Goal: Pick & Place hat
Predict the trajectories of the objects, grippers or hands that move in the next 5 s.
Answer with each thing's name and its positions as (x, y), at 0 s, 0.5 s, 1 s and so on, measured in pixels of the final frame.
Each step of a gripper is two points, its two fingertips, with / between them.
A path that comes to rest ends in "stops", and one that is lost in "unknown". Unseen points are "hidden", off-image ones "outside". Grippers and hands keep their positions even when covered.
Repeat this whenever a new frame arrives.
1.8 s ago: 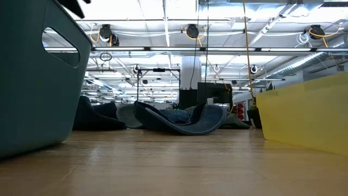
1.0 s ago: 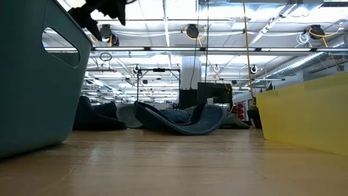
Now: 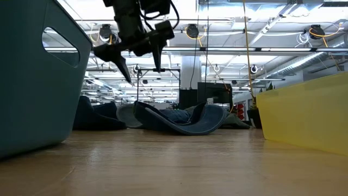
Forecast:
blue denim cap: (181, 118) (181, 118) (181, 118) (183, 118) (187, 118) (192, 118) (194, 108) (187, 58) (173, 19) (153, 5) hidden
black robot gripper: (130, 83)/(159, 73) (137, 101)/(166, 94) (144, 109)/(174, 102) (149, 112)/(179, 105) (155, 109)/(173, 105) (161, 108)/(168, 106) (164, 91)/(167, 90) (166, 54)/(169, 53) (161, 23)/(164, 21) outside outside

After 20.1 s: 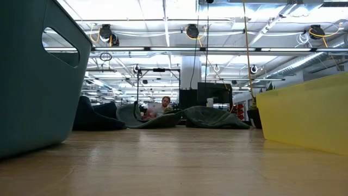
dark navy cap: (94, 114) (94, 114) (94, 114) (94, 114) (94, 114) (94, 114) (94, 114) (91, 114) (89, 109) (97, 82) (106, 49)
grey-green cap: (149, 116) (149, 116) (149, 116) (149, 116) (149, 116) (149, 116) (149, 116) (149, 116) (150, 116) (156, 117) (158, 117)
black robot gripper: outside outside (34, 59)/(59, 56) (42, 67)/(68, 66) (51, 81)/(77, 81) (55, 99)/(80, 101) (60, 105)/(78, 107) (64, 107)/(74, 108) (69, 101)/(72, 102) (75, 68)/(78, 69) (83, 41)/(87, 41)

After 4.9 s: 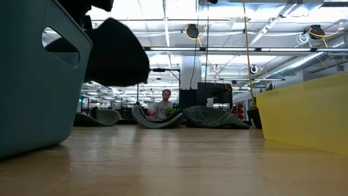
dark navy cap: (102, 53) (120, 31) (134, 19) hidden hidden hidden hidden hidden hidden hidden hidden
black robot gripper: (79, 45)/(83, 45) (99, 26)/(102, 26) (111, 11)/(115, 10) outside outside outside outside outside outside outside outside

